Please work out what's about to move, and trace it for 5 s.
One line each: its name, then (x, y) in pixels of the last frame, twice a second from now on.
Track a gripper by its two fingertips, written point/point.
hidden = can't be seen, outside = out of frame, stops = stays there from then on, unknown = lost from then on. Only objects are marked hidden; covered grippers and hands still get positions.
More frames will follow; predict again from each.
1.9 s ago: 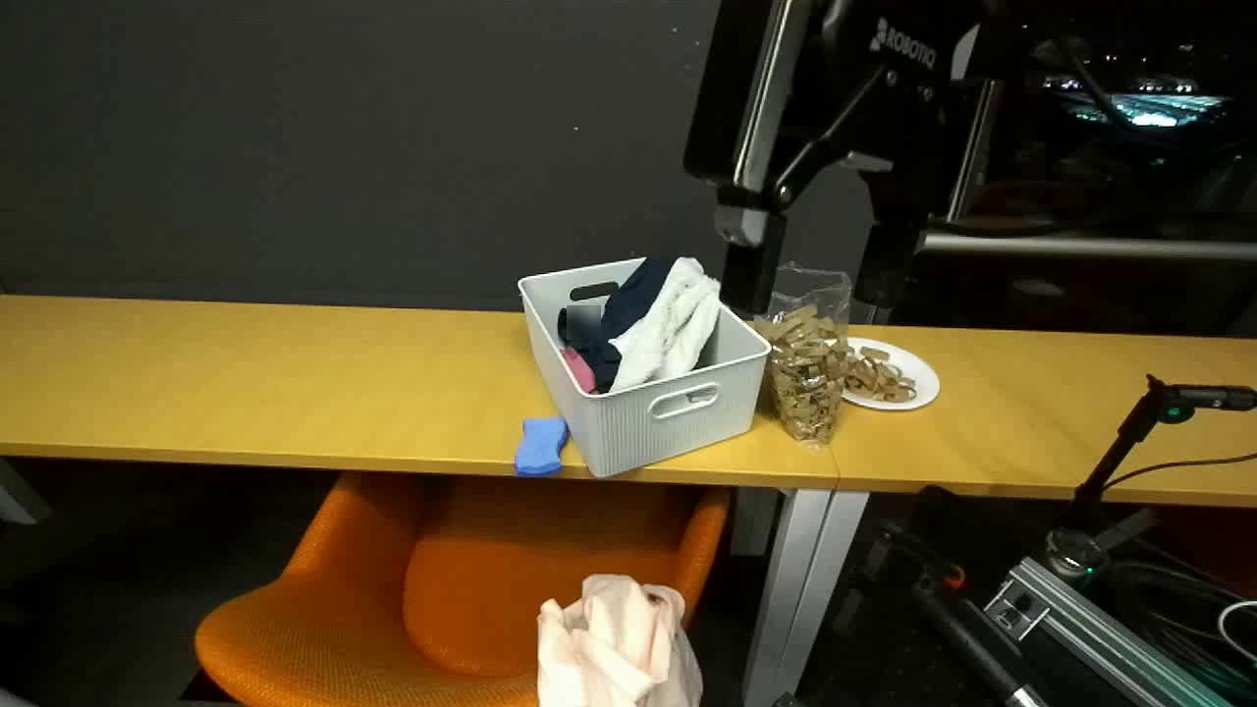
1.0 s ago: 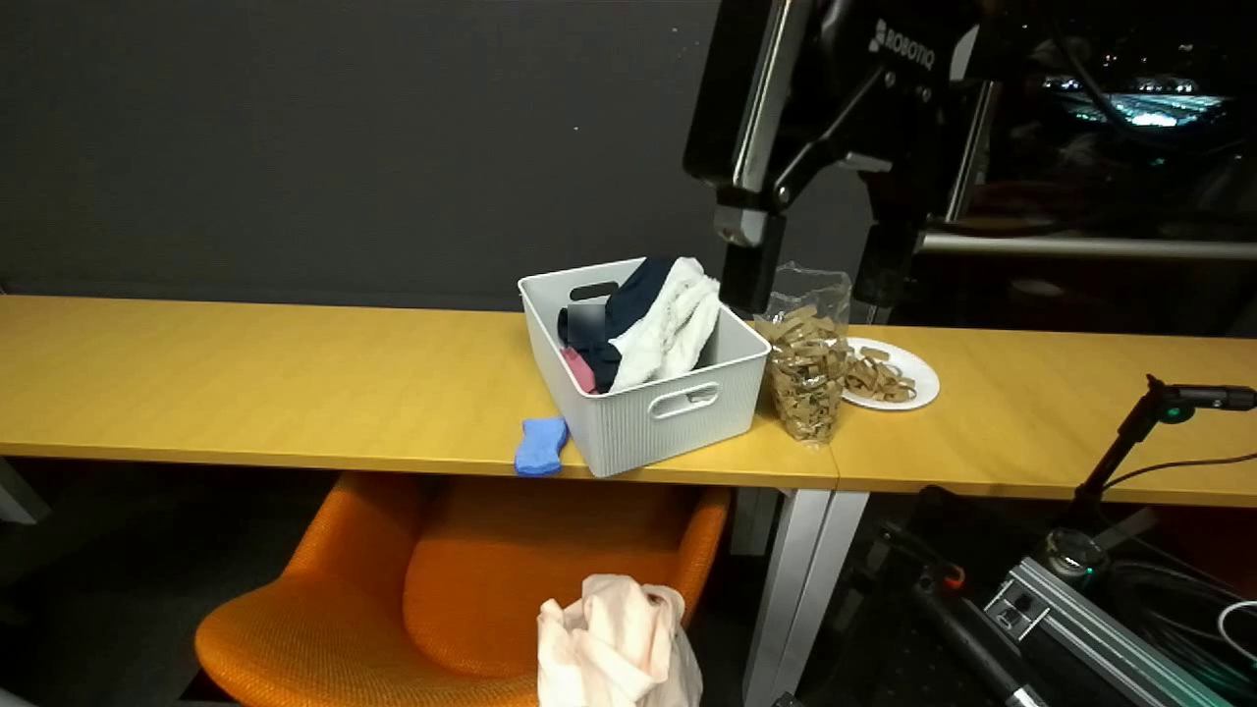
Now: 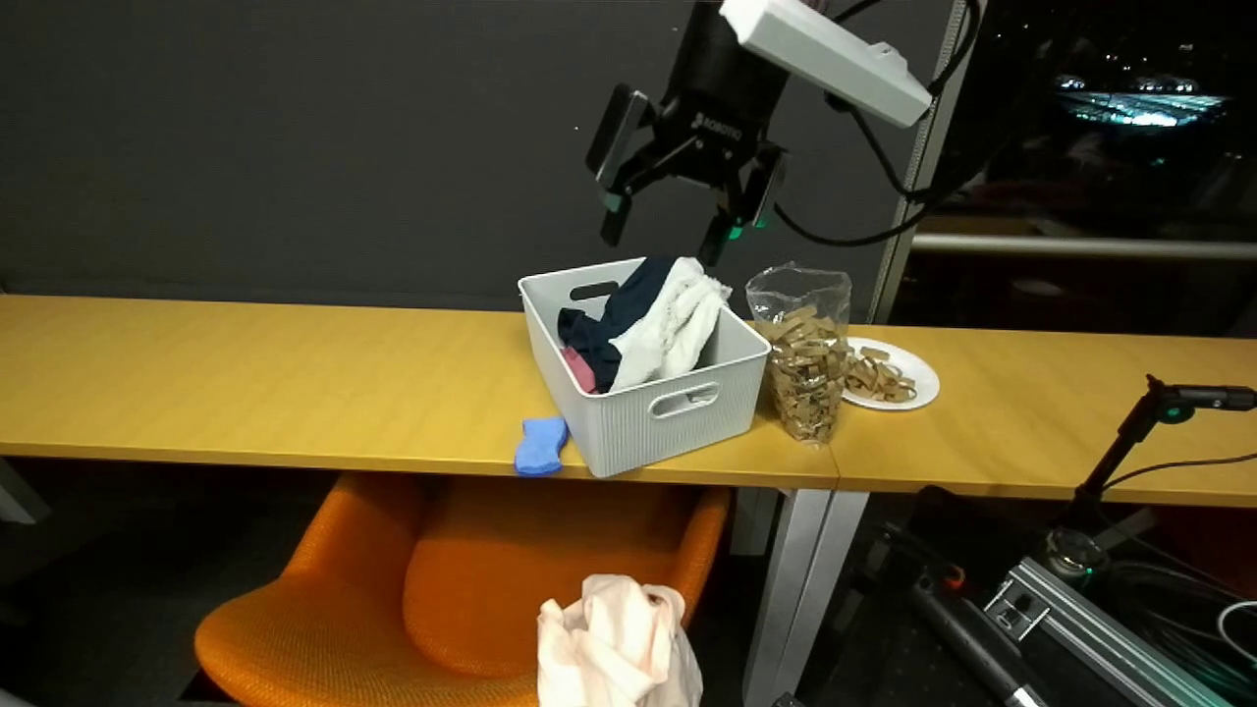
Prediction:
gripper: (701, 263)/(612, 246) (795, 232)/(723, 216) (856, 226)/(788, 209) (860, 218)/(792, 203) (879, 196)/(816, 185) (914, 230)/(853, 226) (935, 290)/(874, 285) (960, 333)/(900, 325) (956, 361)/(897, 350) (933, 381)/(878, 366) (917, 384)/(865, 367)

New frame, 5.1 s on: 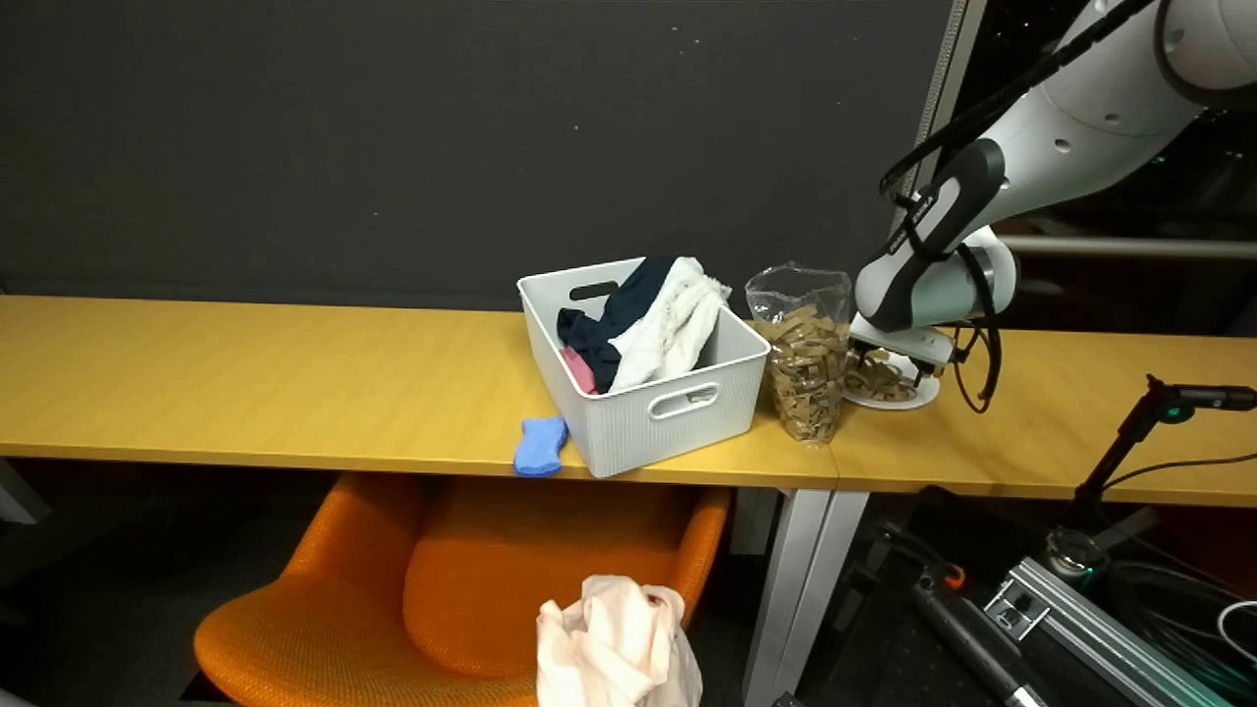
large bunch of tan rubber bands: (880, 381) (880, 381) (878, 381) (879, 375) (890, 333) (875, 302) (841, 288) (807, 274) (797, 280) (812, 282) (817, 279)
gripper: (916, 383)/(865, 366) (912, 392)/(862, 376) (896, 390)/(864, 379) (881, 379)/(877, 377) (896, 338)/(893, 337) (888, 270)/(884, 268) (853, 220)/(848, 219) (809, 263)/(804, 261) (796, 288)/(791, 287) (818, 287)/(814, 286) (821, 279)/(816, 278)

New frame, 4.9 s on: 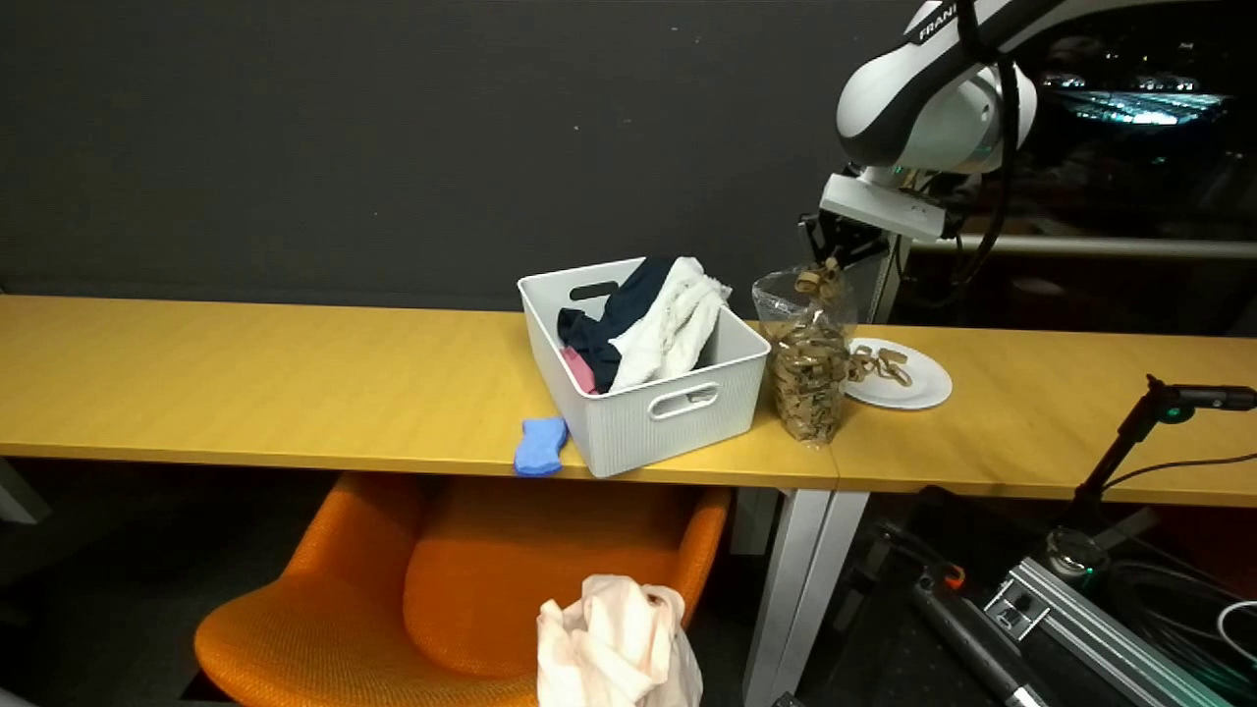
large bunch of tan rubber bands: (817, 281) (818, 275) (822, 277) (841, 289) (846, 301) (834, 309) (829, 315) (824, 327) (820, 332) stops
gripper: (822, 285)/(817, 284) (823, 272)/(818, 270) (826, 281)/(821, 280) (859, 287)/(855, 286) (848, 306)/(844, 305) (840, 307)/(835, 306) (834, 320)/(829, 319) (853, 308)/(818, 299) (858, 295)/(802, 278) (849, 264)/(795, 240) (875, 242)/(820, 219)

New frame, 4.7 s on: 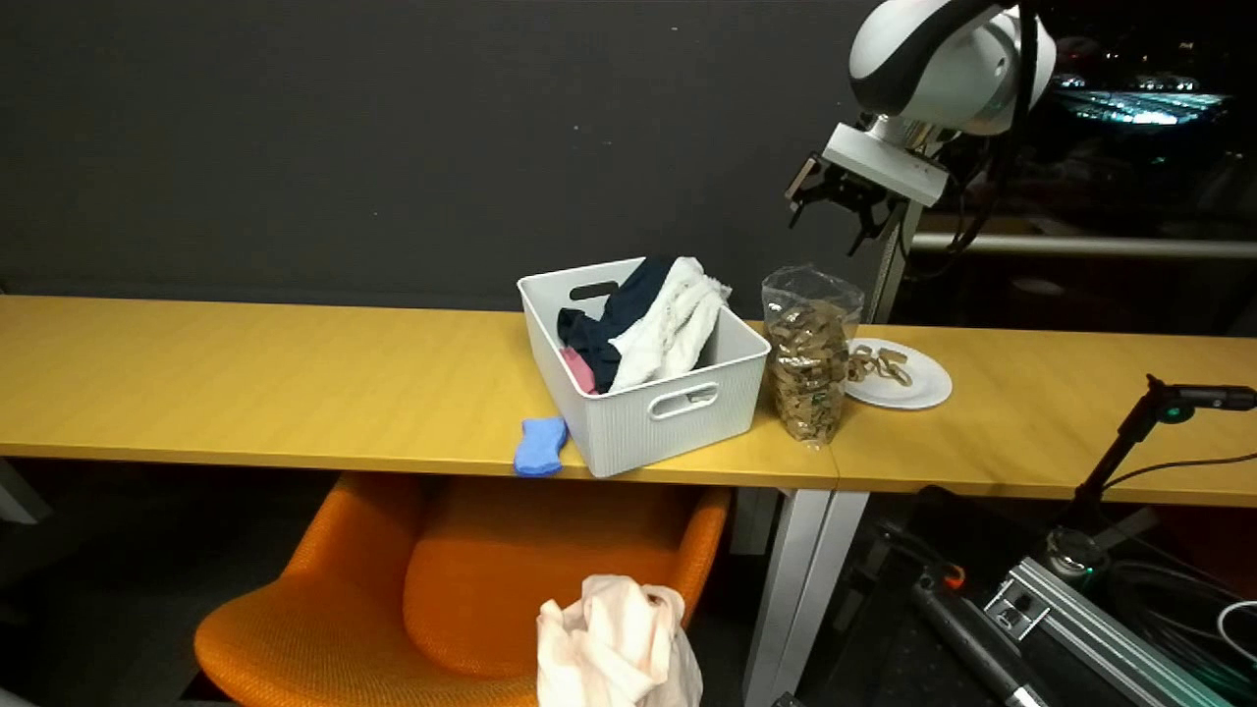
large bunch of tan rubber bands: (811, 328) (811, 328) (811, 328) (811, 328) (805, 329) (799, 330) (797, 332) (793, 332) (785, 331) stops
small bunch of tan rubber bands: (858, 365) (858, 365) (858, 365) (858, 365) (858, 365) (858, 365) (858, 365) (855, 365) (840, 364) (826, 349) (829, 304)
gripper: (850, 252)/(795, 227) (896, 247)/(841, 227) (929, 304)/(874, 290) (928, 344)/(874, 332) (899, 358)/(849, 344) (883, 367)/(836, 353) (876, 372)/(837, 360) (859, 363)/(846, 359) (839, 363)/(837, 362) (826, 348)/(824, 347) (842, 303)/(840, 302)

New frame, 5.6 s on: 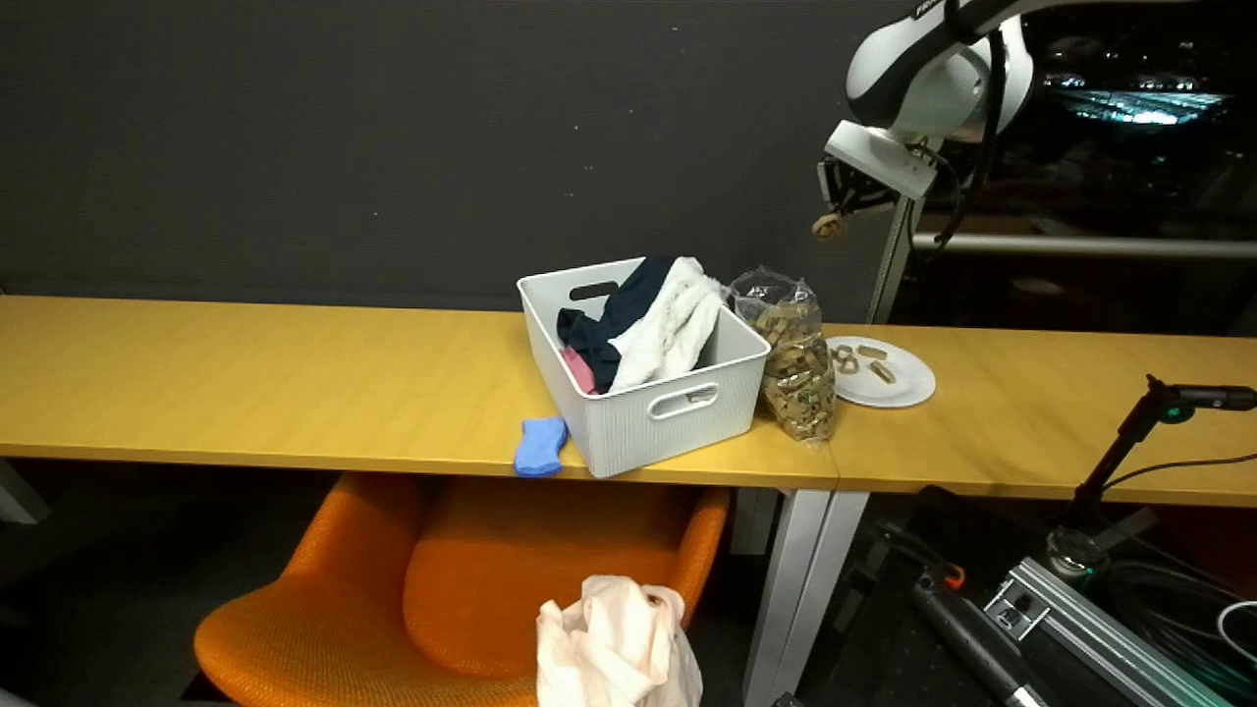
small bunch of tan rubber bands: (827, 226) (775, 233) (750, 269) (761, 289) (788, 289) (802, 289) (801, 300) (794, 309) stops
gripper: (834, 224)/(832, 223) (778, 231)/(775, 230) (751, 271)/(748, 269) (763, 294)/(761, 293) (794, 291)/(792, 290) (808, 289)/(806, 288) (817, 294)/(792, 283) (832, 273)/(781, 249) (858, 245)/(807, 220) (933, 276)/(878, 261) (944, 328)/(889, 316)

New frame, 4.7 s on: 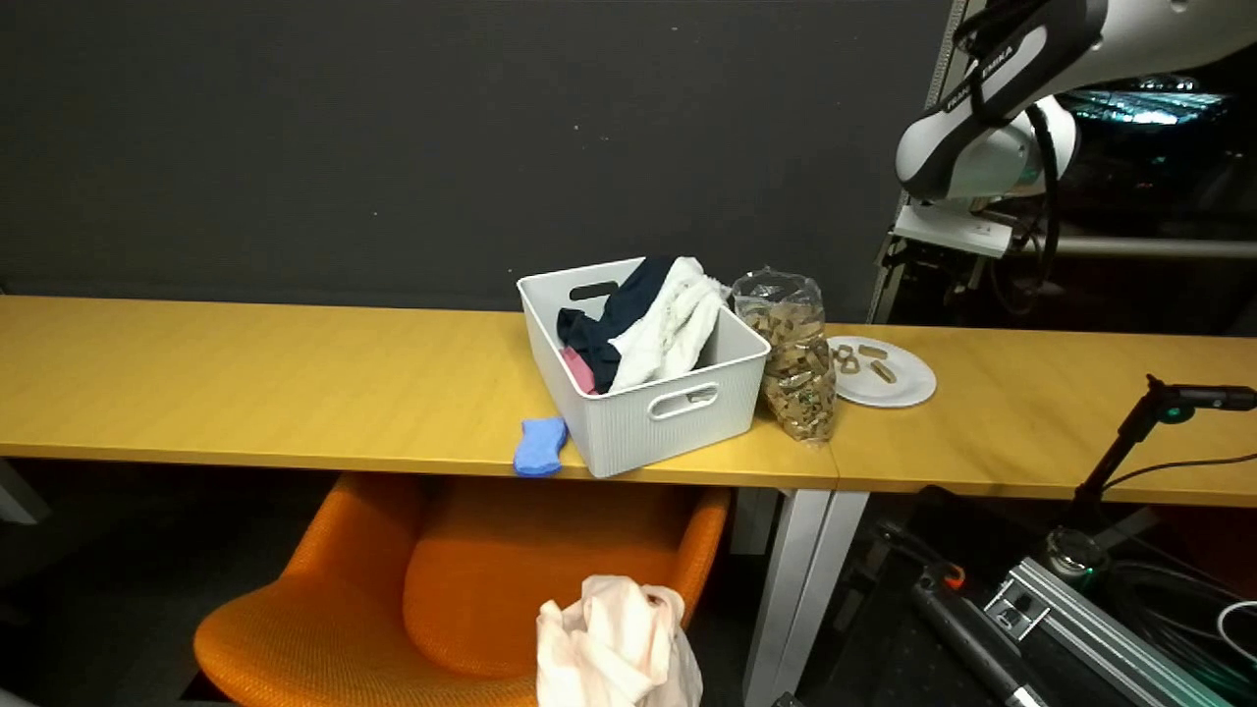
looped tan rubber band: (845, 359) (845, 359) (845, 359) (845, 359) (845, 359) (845, 360) (846, 362) (846, 362) (845, 343) (845, 298) (845, 271)
gripper: (947, 300)/(891, 287) (940, 348)/(885, 336) (916, 365)/(865, 353) (888, 363)/(840, 349) (875, 366)/(829, 353) (877, 361)/(836, 350) (865, 362)/(850, 358) (859, 357)/(858, 357) (857, 343)/(856, 343) (859, 306)/(858, 306) (838, 241)/(837, 241)

